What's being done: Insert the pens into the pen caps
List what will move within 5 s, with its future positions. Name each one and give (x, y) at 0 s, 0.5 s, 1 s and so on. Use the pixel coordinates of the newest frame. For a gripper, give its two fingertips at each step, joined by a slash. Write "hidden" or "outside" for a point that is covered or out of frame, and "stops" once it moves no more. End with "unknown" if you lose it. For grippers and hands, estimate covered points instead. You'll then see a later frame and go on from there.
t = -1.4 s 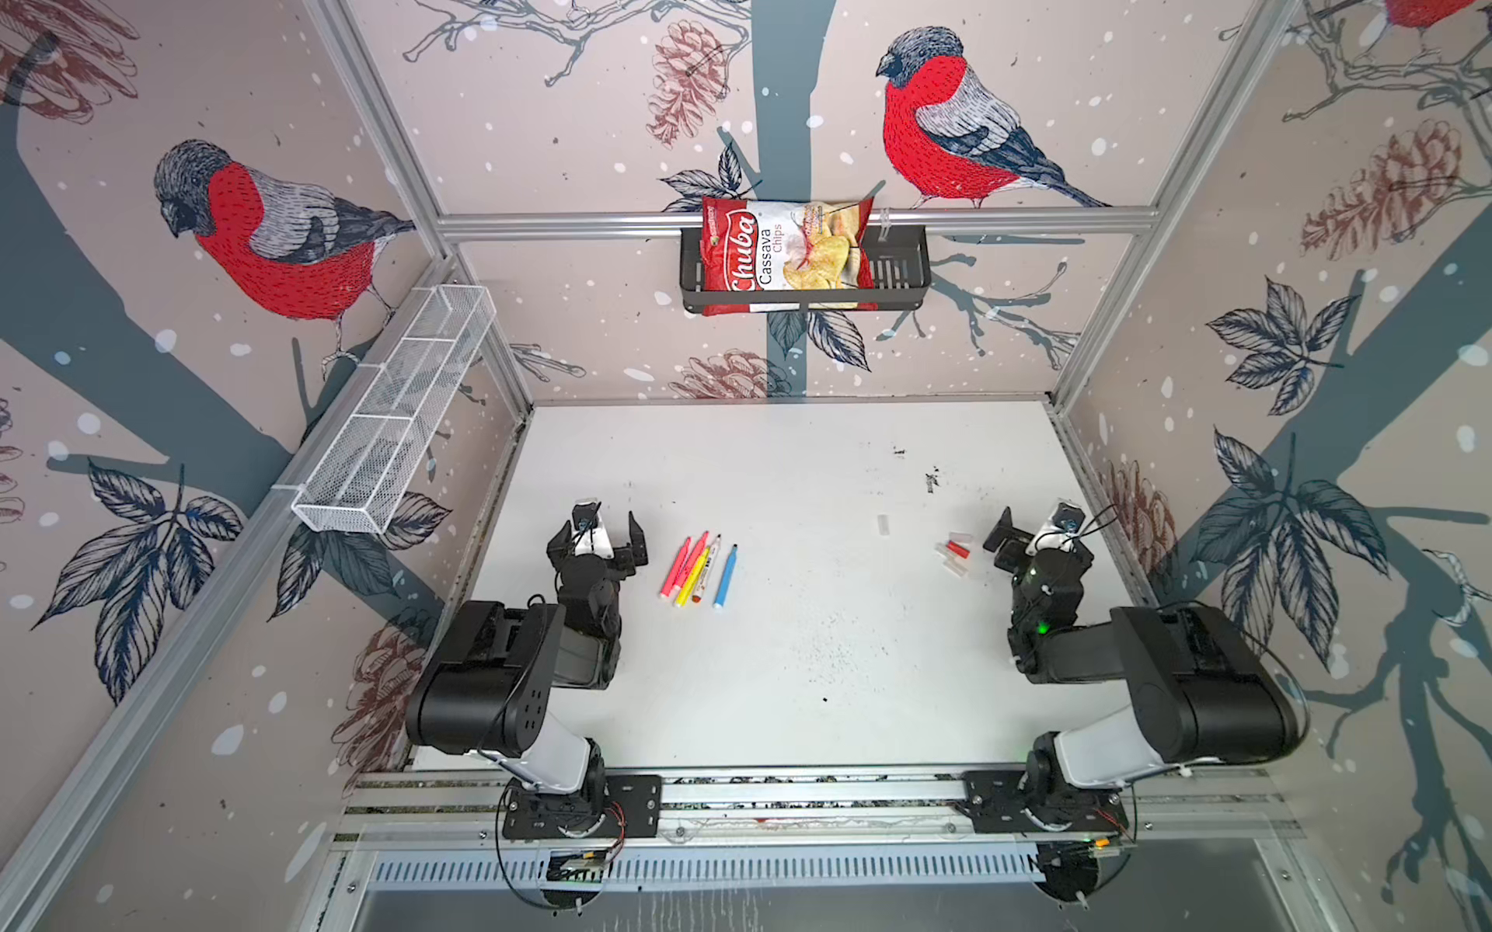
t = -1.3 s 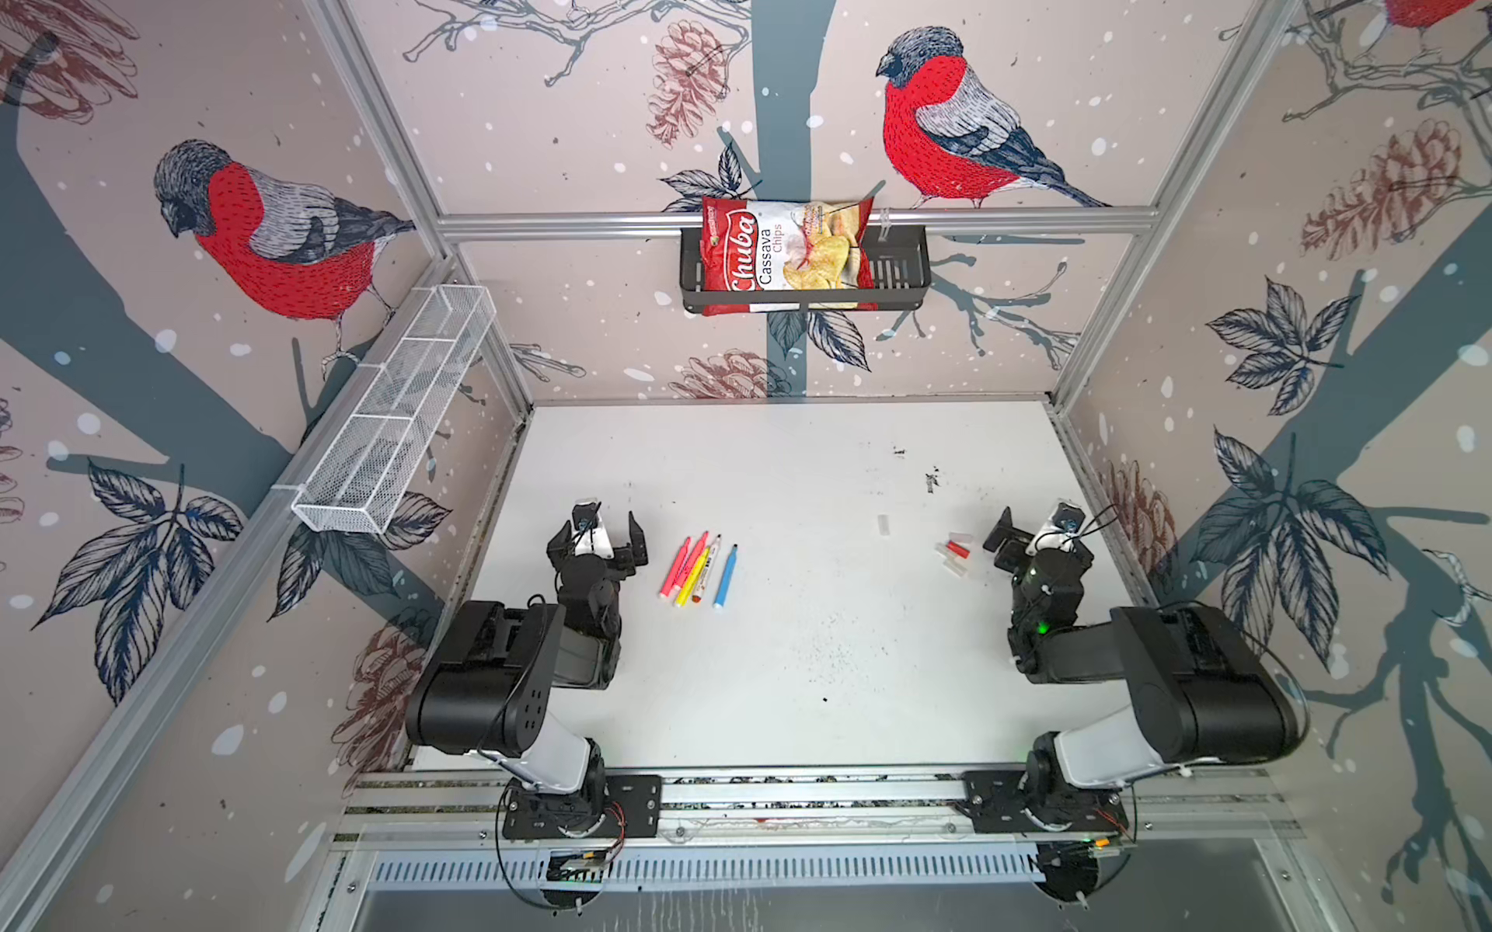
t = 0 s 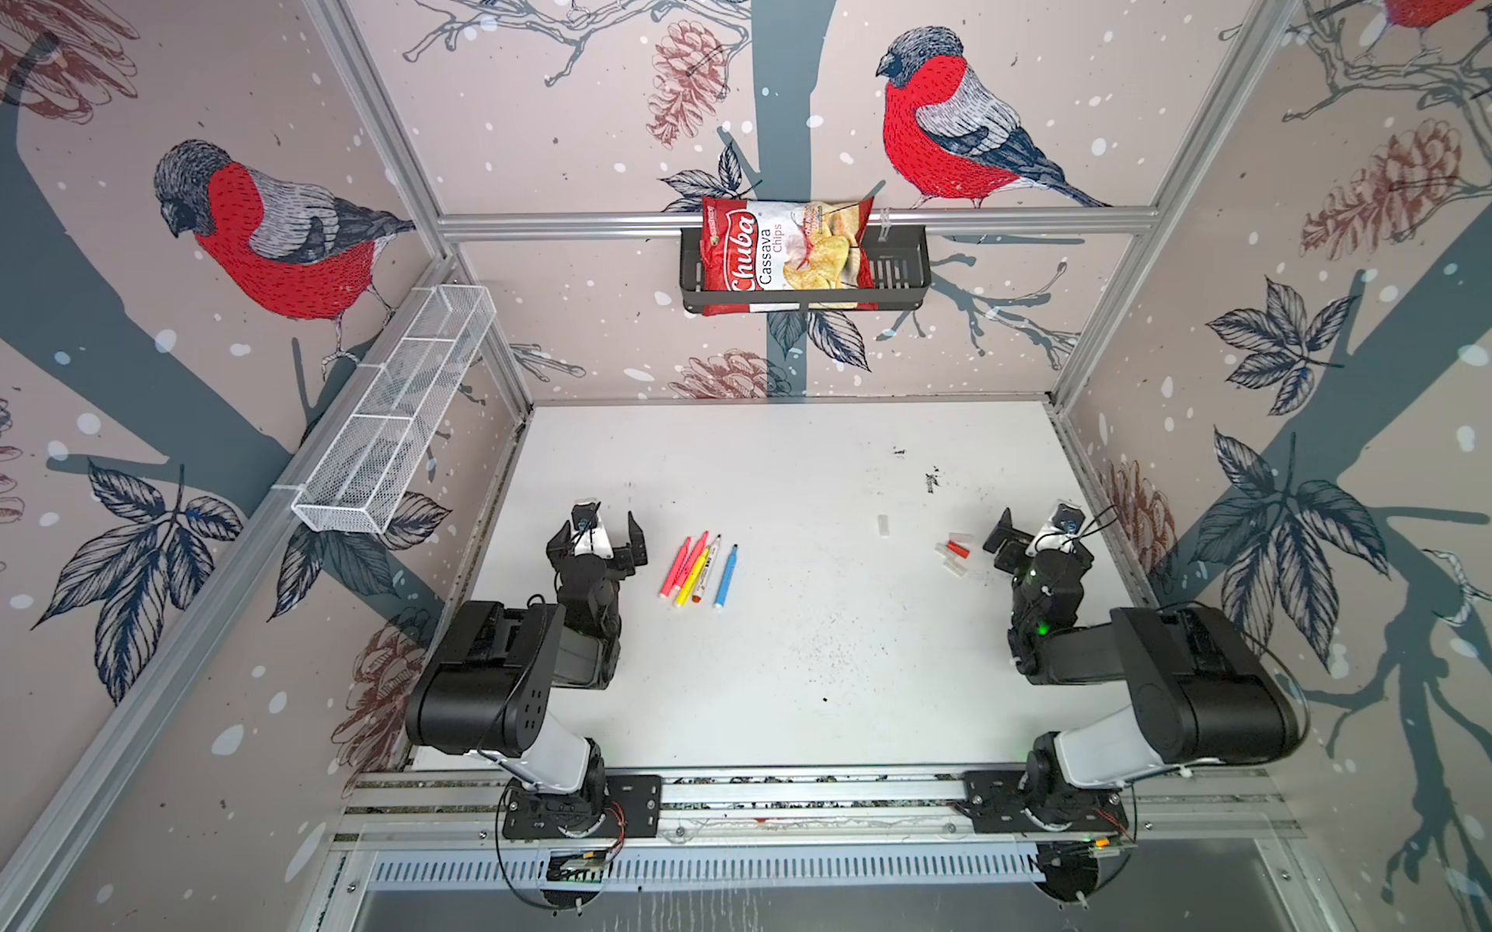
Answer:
robot's left gripper: (570, 523)/(627, 515) (571, 523)/(627, 515) (578, 493)/(638, 482) (676, 516)/(732, 516) (703, 571)/(753, 573) (721, 581)/(759, 583) (709, 579)/(742, 580) (718, 582)/(745, 583) (726, 581)/(743, 583) (743, 586)/(750, 587) (784, 577)/(791, 579)
robot's right gripper: (1008, 512)/(1066, 533) (1008, 512)/(1066, 533) (999, 477)/(1061, 495) (976, 491)/(1021, 515) (955, 500)/(999, 518) (946, 496)/(985, 514) (947, 502)/(985, 517) (949, 499)/(986, 513) (951, 497)/(988, 511) (950, 502)/(987, 516) (903, 523)/(931, 527)

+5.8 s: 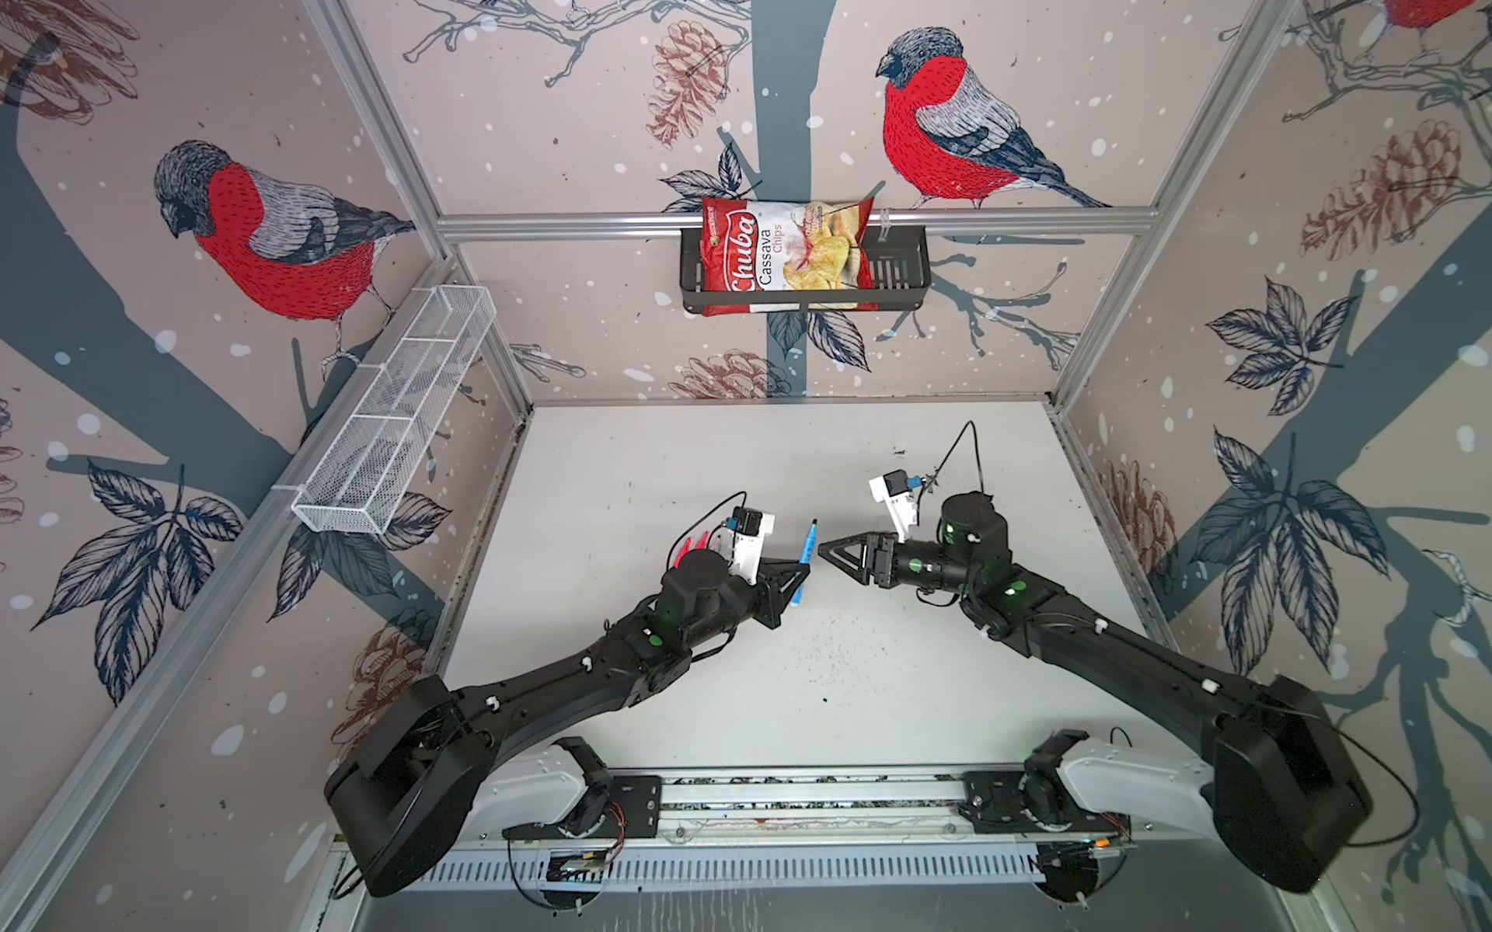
blue pen: (804, 562) (811, 566) (814, 565) (816, 562) (816, 560) (816, 559) (807, 557) (783, 554) (772, 560) stops
robot's left gripper: (802, 566)/(808, 568) (809, 569)/(815, 572) (811, 567)/(817, 570) (814, 565)/(820, 568) (811, 562)/(829, 572) (811, 570)/(822, 577) (815, 573)/(821, 577) (776, 566)/(782, 569) (773, 581)/(779, 584) stops
robot's right gripper: (821, 548)/(835, 547) (812, 543)/(826, 542) (810, 546)/(822, 545) (808, 544)/(816, 543) (809, 544)/(813, 543) (810, 542)/(814, 541) (808, 544)/(816, 542) (858, 523)/(885, 523) (938, 539)/(974, 553) (933, 550)/(973, 564) (925, 554)/(963, 566)

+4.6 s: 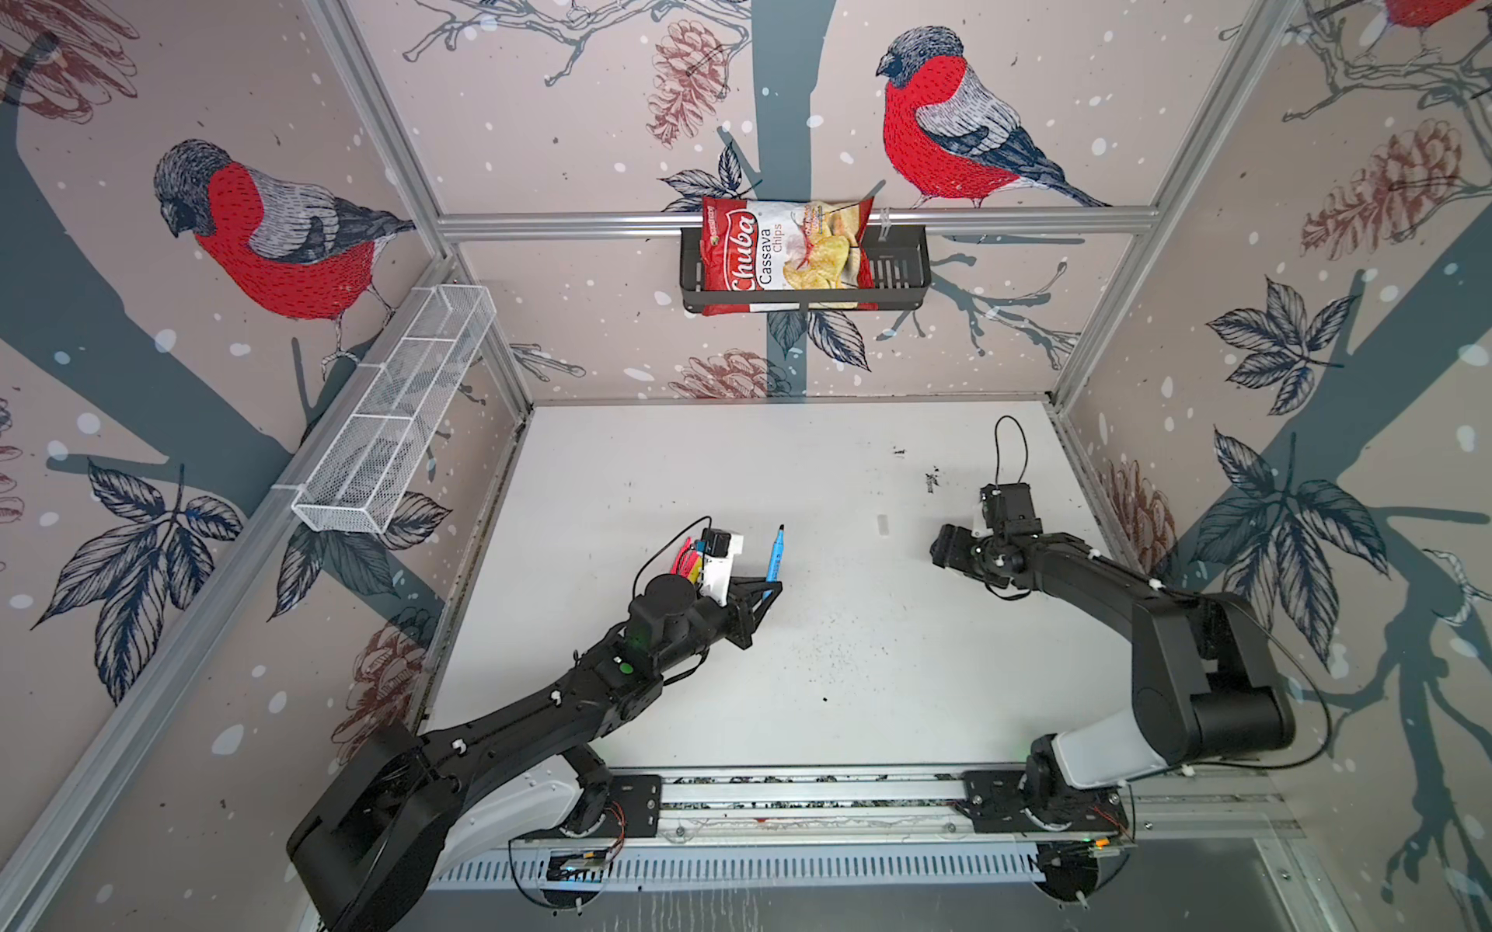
robot's right gripper: (932, 550)/(971, 564) (921, 557)/(958, 568) (878, 564)/(912, 571) (897, 534)/(932, 542) (896, 545)/(931, 552) (901, 562)/(935, 568) (916, 519)/(951, 526) (936, 523)/(972, 535) (926, 553)/(960, 565) (916, 542)/(949, 554) (887, 521)/(919, 530)

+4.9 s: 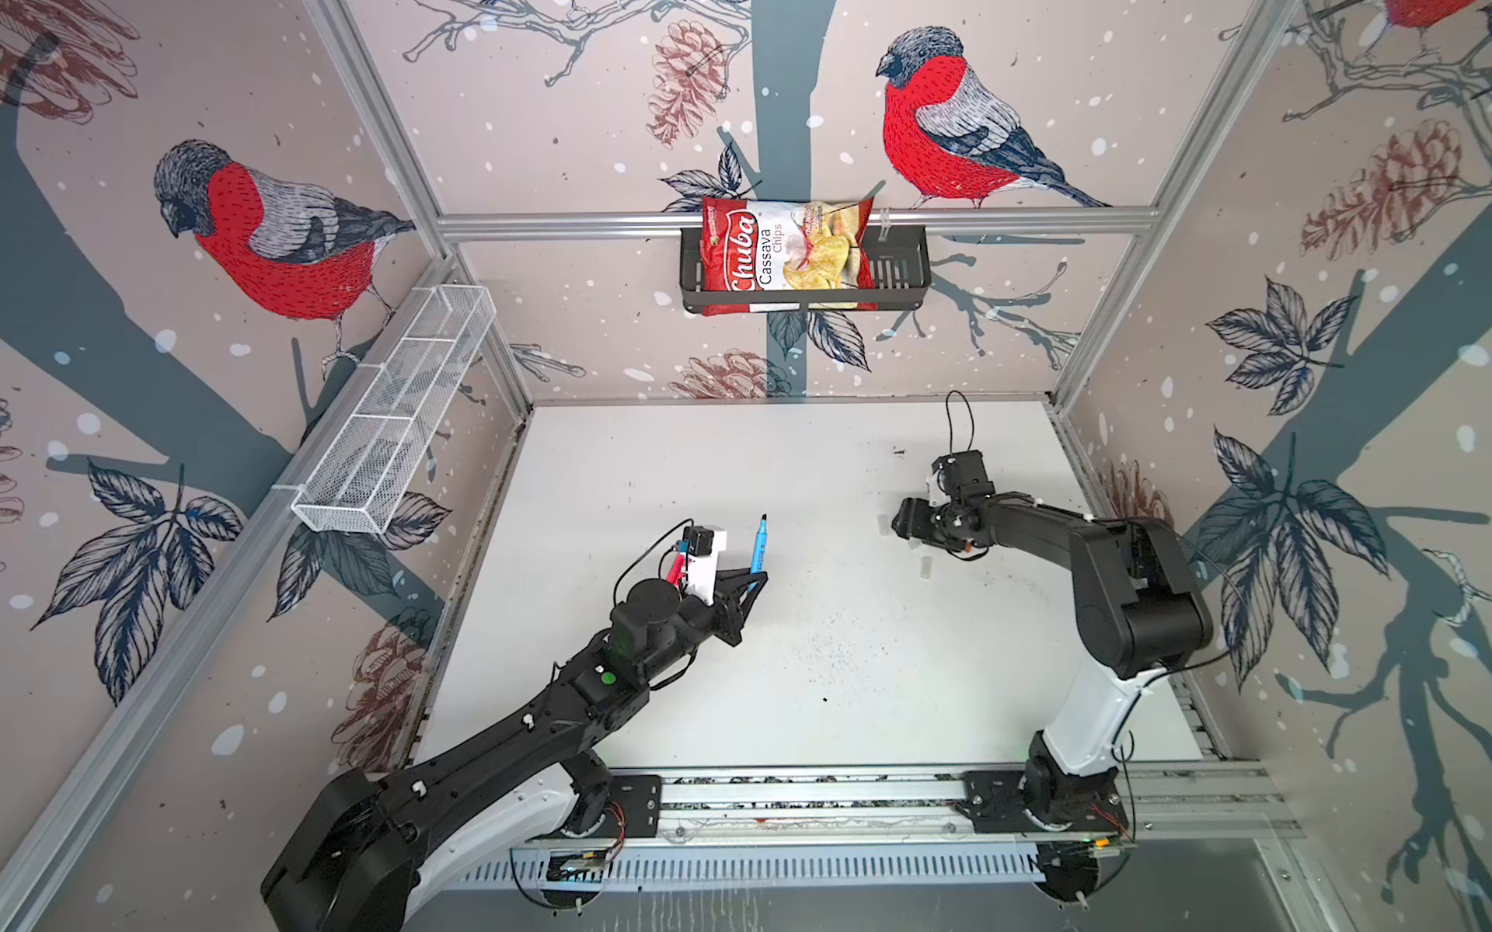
blue pen: (758, 552) (753, 556) (751, 558) (750, 559) (748, 559) (756, 562) (779, 571) (826, 574) (846, 575) stops
clear pen cap: hidden (914, 541) hidden hidden hidden hidden (898, 494) (888, 500) (877, 509) (869, 510) (863, 512)
robot's left gripper: (759, 572)/(765, 575) (753, 573)/(759, 576) (752, 577)/(759, 580) (751, 578)/(758, 581) (749, 580)/(755, 583) (749, 579)/(755, 582) (780, 595)/(786, 599) (827, 593)/(833, 597) (845, 598)/(850, 603) stops
robot's right gripper: (893, 525)/(925, 535) (886, 513)/(918, 520) (908, 524)/(930, 529) (902, 531)/(921, 534) (902, 537)/(920, 539) (907, 540)/(914, 541) (897, 492)/(904, 493) (892, 500)/(895, 499) (880, 506)/(881, 504) (871, 507)/(873, 505) (864, 510)/(865, 508)

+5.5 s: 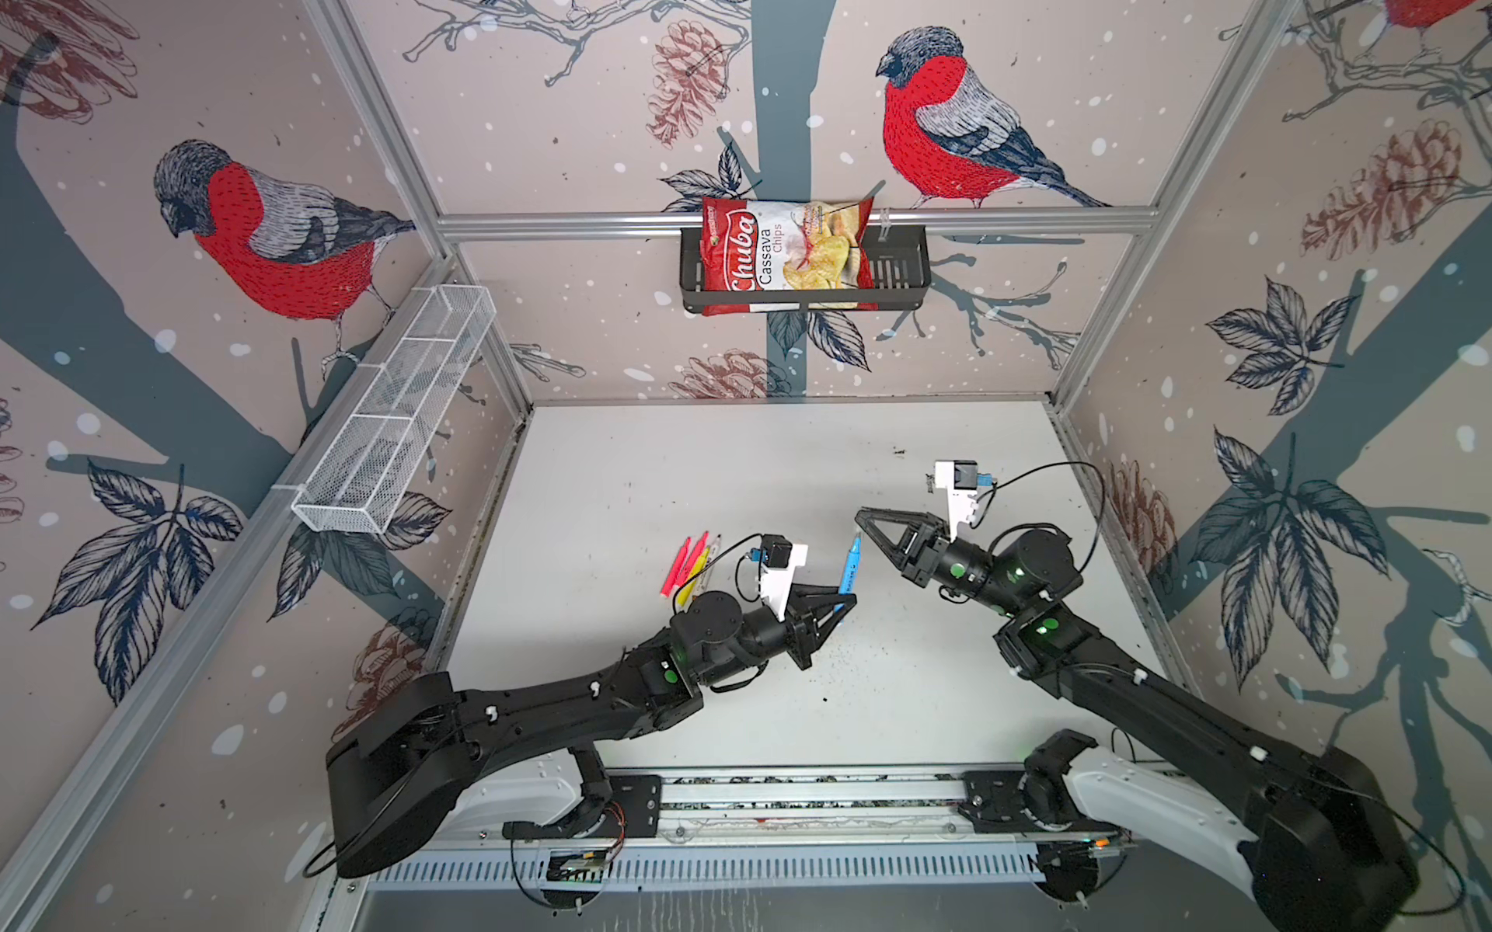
blue pen: (849, 571) (850, 569) (853, 566) (849, 567) (840, 567) (823, 559) (780, 554) (787, 552) (794, 554) (808, 543) (860, 507)
clear pen cap: (858, 515) (859, 521) (859, 524) (855, 526) (847, 527) (828, 520) (776, 519) (787, 516) (794, 517) (812, 506) (864, 472)
robot's left gripper: (849, 593)/(854, 598) (851, 591)/(856, 596) (856, 583)/(861, 588) (850, 584)/(854, 589) (841, 586)/(845, 591) (829, 579)/(834, 584) (786, 567)/(791, 572) (793, 569)/(799, 574) (801, 571)/(807, 576) (793, 565)/(813, 580) (774, 571)/(796, 584)
robot's right gripper: (859, 514)/(860, 512) (856, 524)/(857, 522) (856, 524)/(857, 520) (852, 531)/(852, 526) (840, 537)/(841, 533) (828, 546)/(830, 536) (827, 557)/(838, 538) (791, 561)/(803, 544) (783, 564)/(790, 554) (790, 548)/(795, 544) (852, 500)/(859, 500)

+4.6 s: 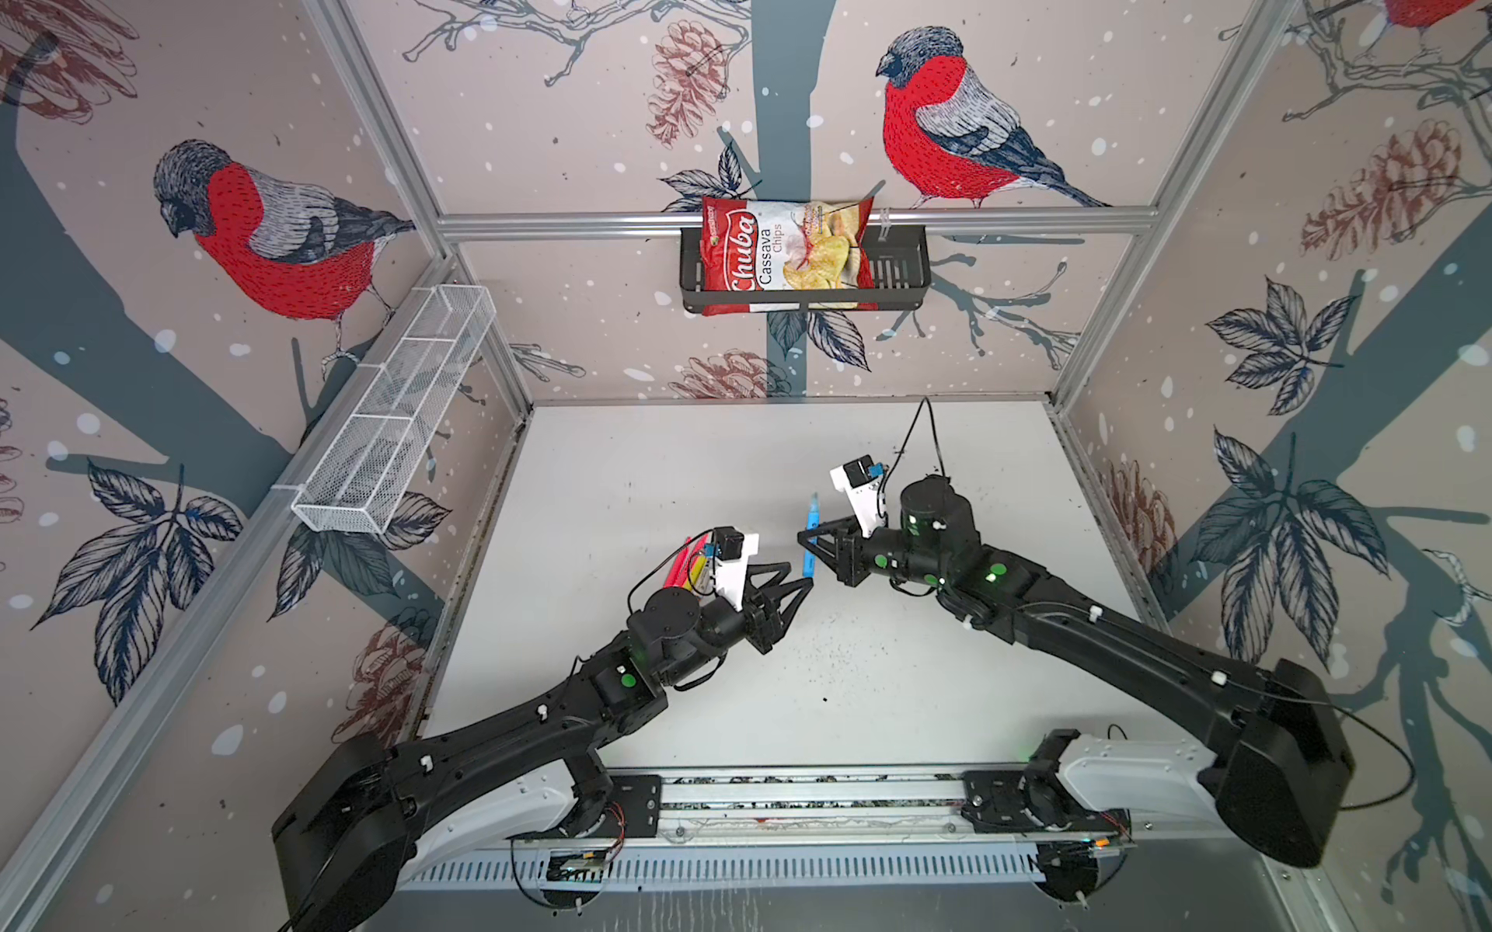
blue pen: (811, 541) (872, 499) (887, 475) (902, 474) stops
clear pen cap: (816, 503) (877, 464) hidden hidden hidden hidden hidden (900, 454) stops
robot's left gripper: (791, 566)/(811, 581) (771, 571)/(792, 585) (761, 570)/(783, 583) (748, 576)/(770, 590) (748, 579)/(770, 592) (749, 577)/(772, 590) (742, 565)/(771, 571) (712, 561)/(741, 561) (703, 570)/(730, 569) (699, 576)/(724, 575) (697, 579)/(721, 578)
robot's right gripper: (799, 537)/(804, 534) (861, 496)/(868, 496) (879, 468)/(886, 469) (898, 468)/(905, 468) (901, 472)/(909, 472) (898, 467)/(919, 467) (875, 457)/(897, 457) (874, 471)/(898, 470) (870, 498)/(893, 496) (872, 515)/(895, 514) (874, 516)/(896, 514)

